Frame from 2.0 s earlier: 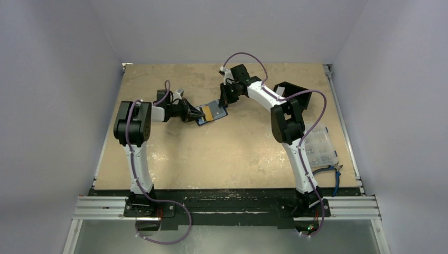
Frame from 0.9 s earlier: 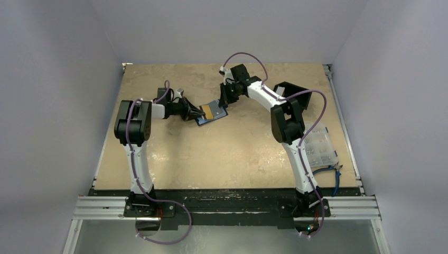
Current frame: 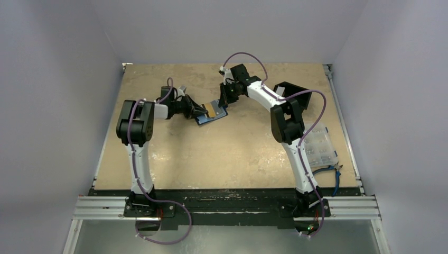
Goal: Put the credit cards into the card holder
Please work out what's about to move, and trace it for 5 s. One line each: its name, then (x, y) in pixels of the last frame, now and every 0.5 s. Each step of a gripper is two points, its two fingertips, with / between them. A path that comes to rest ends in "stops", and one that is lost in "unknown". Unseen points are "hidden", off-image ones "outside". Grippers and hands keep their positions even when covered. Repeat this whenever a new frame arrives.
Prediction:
robot's left gripper: (207, 112)/(207, 111) (212, 113)/(213, 111) (207, 118)/(216, 109) (211, 116)/(216, 112) (209, 117)/(216, 111) (210, 118)/(220, 110) (208, 115)/(221, 109) (195, 109)/(209, 105) (197, 112)/(210, 108) stops
robot's right gripper: (220, 106)/(220, 106) (219, 106)/(219, 106) (217, 107)/(217, 107) (217, 107)/(217, 107) (216, 108)/(216, 108) (216, 108)/(216, 108) (224, 100)/(232, 100) (274, 81)/(290, 88) (271, 90)/(284, 99) (272, 88)/(281, 96) (275, 90)/(279, 94)

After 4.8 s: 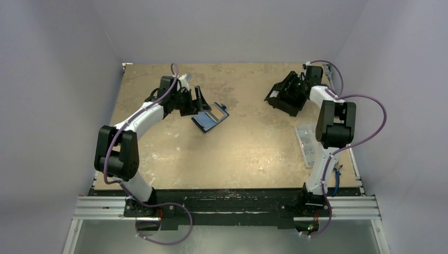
gold credit card: hidden hidden (282, 89) (282, 83) (237, 84) (213, 108) (213, 107) (214, 112) stops
robot's left gripper: (198, 112)/(210, 109) (198, 114)/(211, 110) (199, 114)/(211, 111) (196, 115)/(209, 112) (206, 125)/(210, 123) (204, 126)/(206, 125) stops
robot's right gripper: (274, 89)/(280, 94) (277, 91)/(278, 93) (283, 91)/(283, 91) (284, 80)/(284, 80) (231, 83)/(231, 83) (213, 108)/(214, 108) (216, 109)/(216, 109) (217, 114)/(217, 114) stops

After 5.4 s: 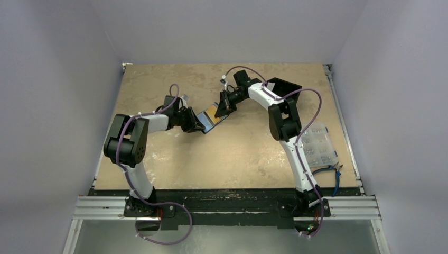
gold credit card: (214, 114) (212, 114) (213, 114) (214, 114) (214, 114) (214, 114) (210, 117) (207, 121) stops
robot's left gripper: (202, 128)/(204, 127) (202, 129)/(204, 127) (197, 131)/(199, 129) (200, 127)/(201, 125) (201, 122)/(201, 122) (199, 124)/(199, 124) (199, 124)/(199, 124) (199, 124)/(199, 124) (196, 124)/(197, 124) (194, 140)/(201, 133) (200, 134)/(207, 125)
robot's right gripper: (215, 117)/(215, 117) (212, 117)/(216, 117) (209, 113)/(214, 111) (215, 112)/(216, 112) (215, 114)/(215, 114) (214, 114)/(214, 114) (211, 117)/(211, 117) (208, 120)/(209, 120) (207, 120)/(211, 119) (206, 117)/(211, 116) (218, 109)/(222, 109)

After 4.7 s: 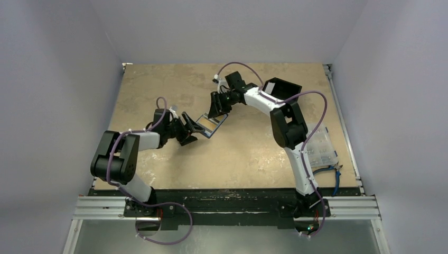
robot's left gripper: (196, 138)/(204, 129) (199, 134)/(207, 124) (190, 133)/(200, 122) (200, 127)/(206, 117) (213, 112)/(217, 103) (215, 115)/(219, 107) (214, 115)/(218, 111) stops
robot's right gripper: (209, 116)/(214, 116) (219, 110)/(222, 110) (221, 112)/(222, 112) (221, 113)/(221, 112) (220, 117)/(223, 118) (225, 112)/(230, 113) (216, 104)/(224, 101) (225, 108)/(232, 105) (223, 113)/(230, 109) (223, 116)/(231, 112) (221, 109)/(230, 108)

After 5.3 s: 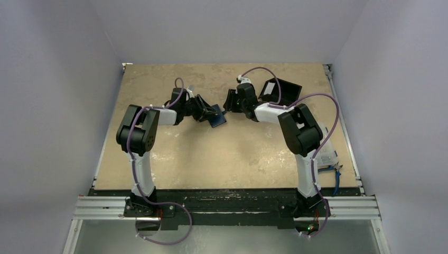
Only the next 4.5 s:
robot's right gripper: (225, 105)/(232, 106) (226, 107)/(226, 107) (230, 104)/(231, 104) (226, 105)/(230, 105) (218, 103)/(223, 102) (220, 108)/(225, 108) (222, 108)/(224, 108) (222, 108)/(225, 107) (225, 107)/(225, 107) (222, 111)/(222, 111)

